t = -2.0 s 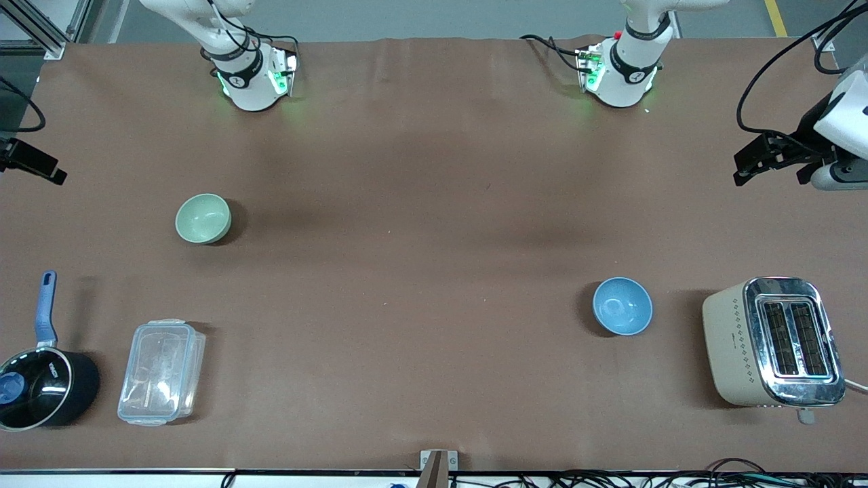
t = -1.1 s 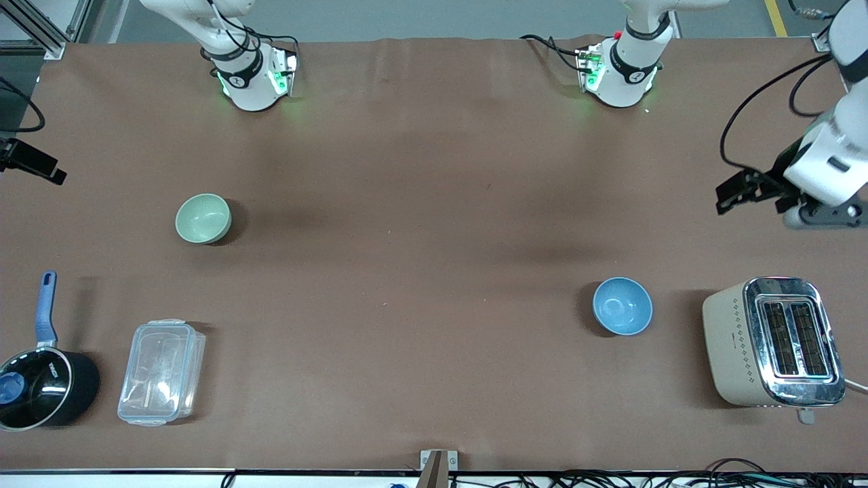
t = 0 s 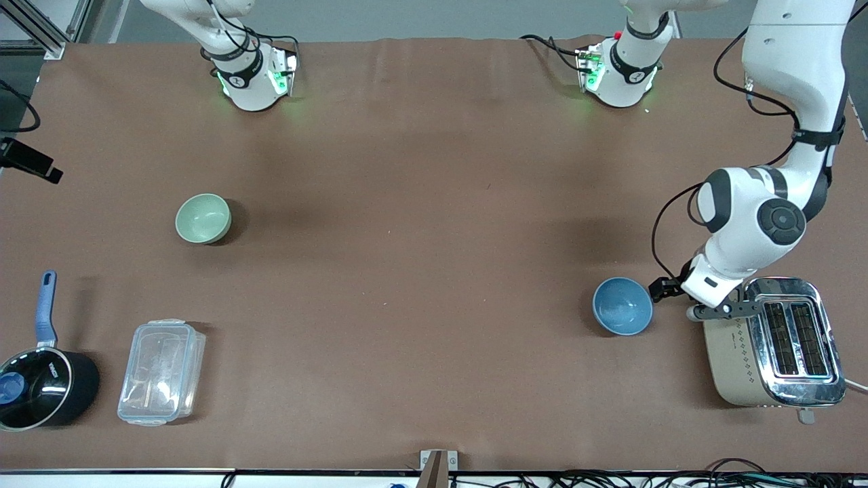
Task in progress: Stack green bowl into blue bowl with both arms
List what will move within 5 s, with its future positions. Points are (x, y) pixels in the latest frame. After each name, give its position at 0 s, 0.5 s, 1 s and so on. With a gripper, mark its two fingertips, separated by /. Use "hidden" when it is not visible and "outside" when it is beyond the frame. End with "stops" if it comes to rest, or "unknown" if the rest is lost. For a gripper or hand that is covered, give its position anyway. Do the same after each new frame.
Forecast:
blue bowl: (623, 306) (623, 306) (622, 306) (606, 310) (574, 307) (496, 284) (446, 264) (418, 260) stops
robot's left gripper: (655, 299)/(690, 296) (645, 305)/(668, 303) (640, 307)/(651, 305) (636, 310)/(638, 310) (602, 307)/(604, 307) (521, 283)/(523, 283) (473, 261)/(474, 260) (441, 257)/(443, 256) (441, 257)/(444, 256) (440, 268)/(465, 264) (511, 279)/(552, 266)

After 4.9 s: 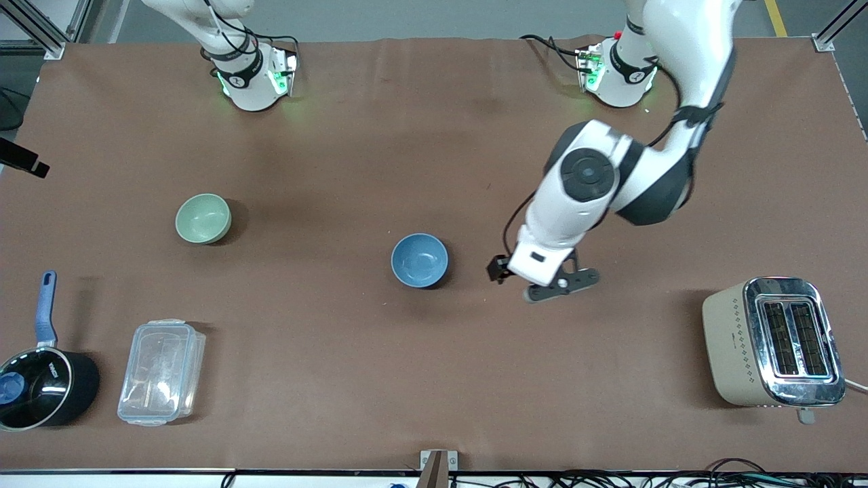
robot's left gripper: (501, 279)/(541, 268) (575, 274)/(618, 257) (630, 261)/(676, 242) (702, 237)/(756, 224) (748, 202)/(808, 195) (756, 175)/(817, 172) (753, 169)/(812, 166) (752, 170)/(811, 167) (742, 185)/(800, 184) (733, 199)/(790, 197) (730, 204)/(786, 203)
robot's right gripper: outside/(44, 171) outside/(44, 171) outside/(44, 171) outside/(41, 171) outside/(41, 171) outside/(36, 170) outside/(34, 170) outside/(35, 171) (3, 197)/(55, 207) (115, 227)/(153, 232) (157, 217)/(188, 220)

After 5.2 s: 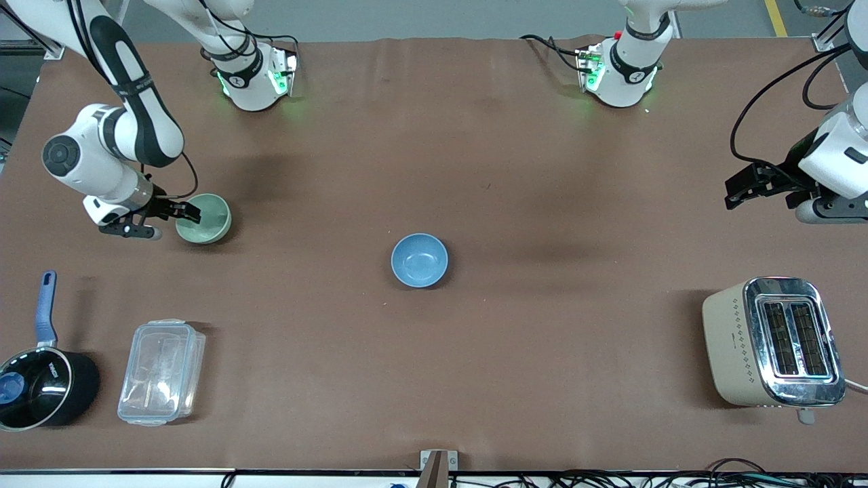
green bowl: (203, 218) (208, 218) (208, 214) (250, 221) (320, 234) (379, 247) (405, 251) (415, 251) (419, 258) stops
robot's right gripper: (165, 216)/(195, 219) (184, 217)/(196, 218) (186, 216)/(188, 216) (209, 209)/(211, 209) (298, 228)/(300, 228) (363, 242)/(364, 243) (387, 246)/(388, 246) (394, 243)/(396, 244) (392, 244)/(399, 246) (383, 252)/(401, 260) (291, 268)/(327, 282)

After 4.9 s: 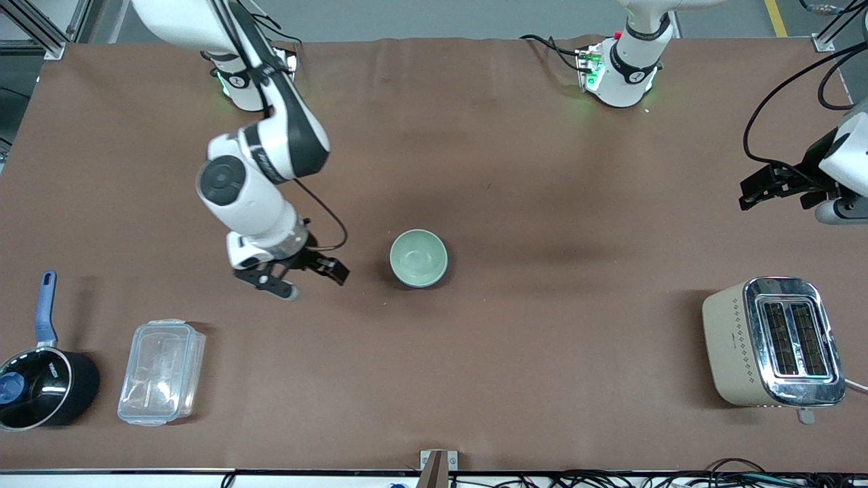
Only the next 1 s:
robot's right gripper: (305, 268)/(340, 282) (180, 257)/(222, 271) (93, 202)/(140, 216)

